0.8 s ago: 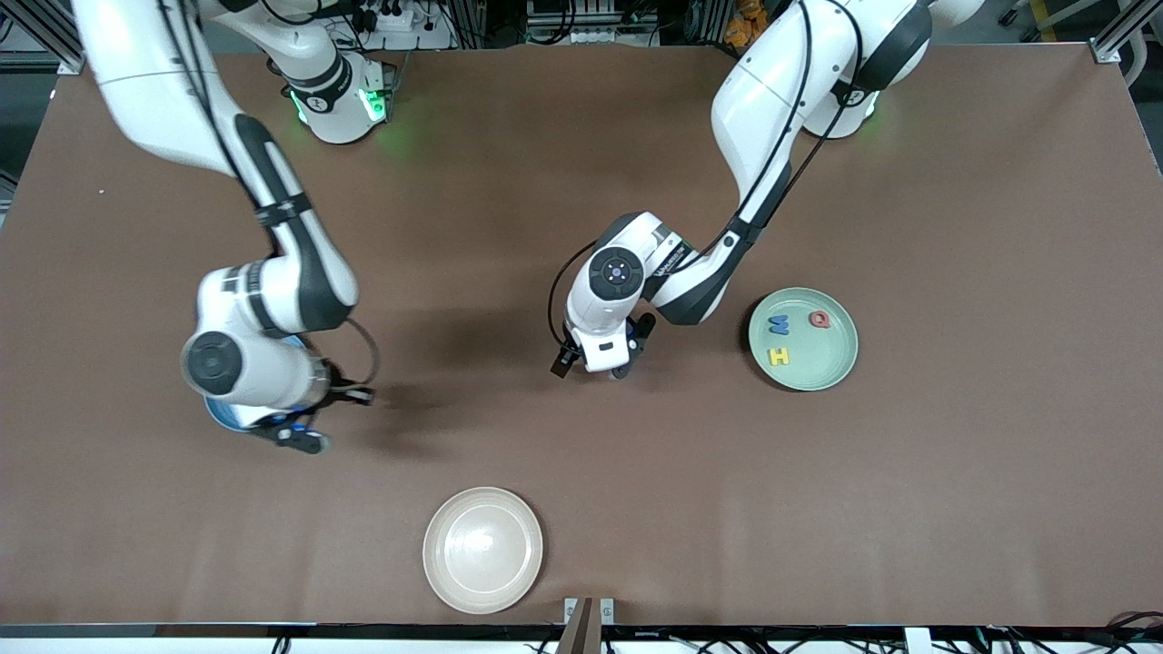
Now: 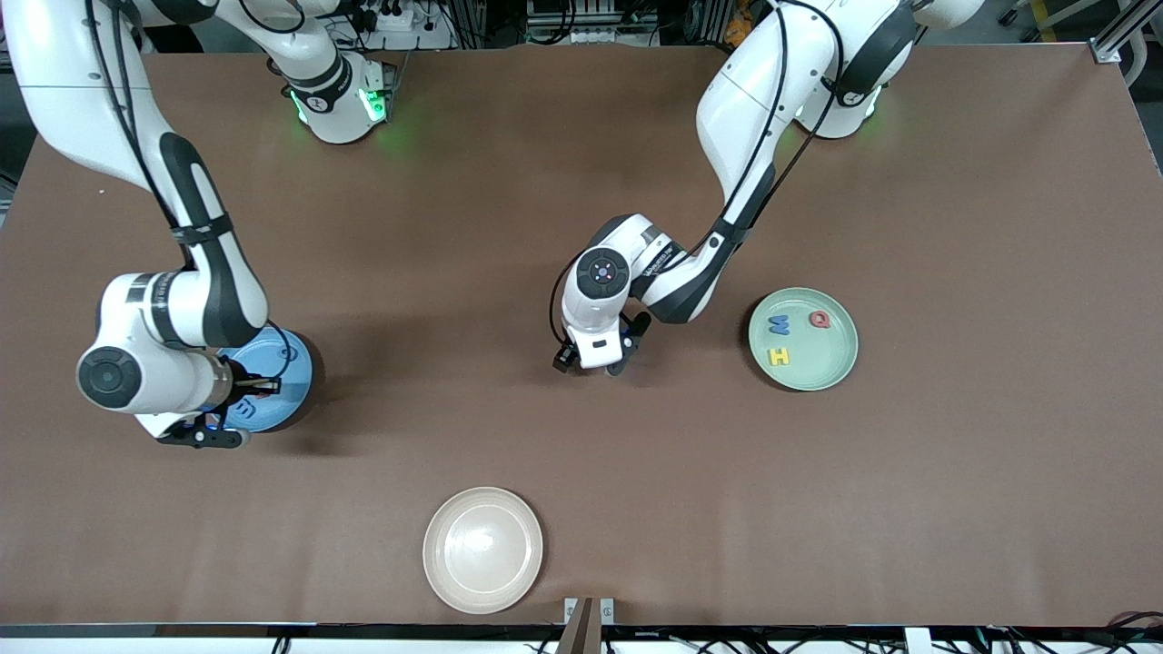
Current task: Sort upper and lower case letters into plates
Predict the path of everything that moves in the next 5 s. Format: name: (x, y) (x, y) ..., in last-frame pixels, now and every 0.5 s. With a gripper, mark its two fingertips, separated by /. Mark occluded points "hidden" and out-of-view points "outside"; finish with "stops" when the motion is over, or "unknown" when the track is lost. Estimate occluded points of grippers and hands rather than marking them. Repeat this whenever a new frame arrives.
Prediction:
robot's left gripper: (568, 362)/(588, 329) (570, 354)/(579, 341) (581, 353)/(589, 340) (634, 357)/(644, 346) (715, 337)/(728, 329) (780, 329)/(795, 325) (793, 328)/(817, 325) (790, 338)/(840, 333) (839, 352)/(901, 353) (907, 333)/(982, 331) (970, 260)/(1053, 254)
robot's right gripper: (258, 384)/(273, 385) (248, 381)/(287, 383) (274, 365)/(324, 362) (290, 329)/(340, 324) (264, 328)/(318, 322) (220, 312)/(280, 305) (134, 288)/(203, 275) (56, 252)/(136, 241) (54, 247)/(133, 239) (42, 242)/(121, 236) (37, 240)/(115, 235)

